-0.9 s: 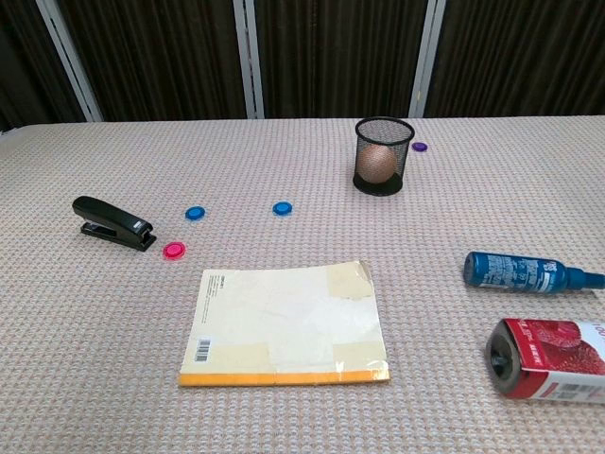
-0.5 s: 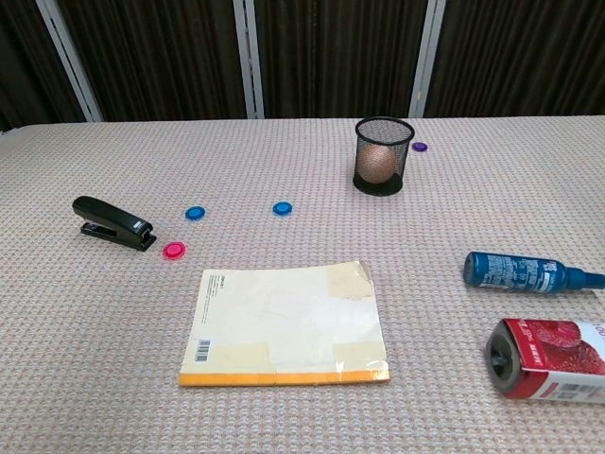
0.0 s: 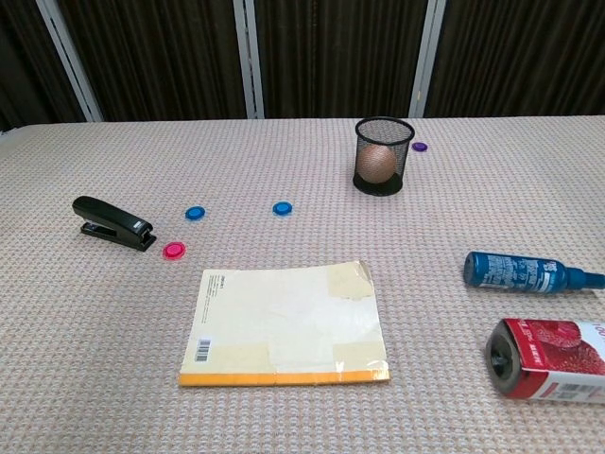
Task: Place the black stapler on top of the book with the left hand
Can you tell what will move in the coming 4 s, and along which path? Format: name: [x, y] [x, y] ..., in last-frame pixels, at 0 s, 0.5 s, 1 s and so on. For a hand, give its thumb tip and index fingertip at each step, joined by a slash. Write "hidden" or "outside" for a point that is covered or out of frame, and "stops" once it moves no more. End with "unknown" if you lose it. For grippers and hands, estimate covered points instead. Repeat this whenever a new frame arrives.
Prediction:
black stapler: [114, 223] [114, 223] [114, 223] [116, 221] [165, 212] [233, 229] [290, 276] [291, 292] [291, 292]
left robot hand: outside [29, 224]/[63, 155] [78, 228]/[109, 169] [118, 230]/[130, 208] [172, 221]/[178, 195] [244, 239]/[248, 210] [299, 286]/[315, 245] [261, 289]/[320, 192] [139, 229]/[196, 116]

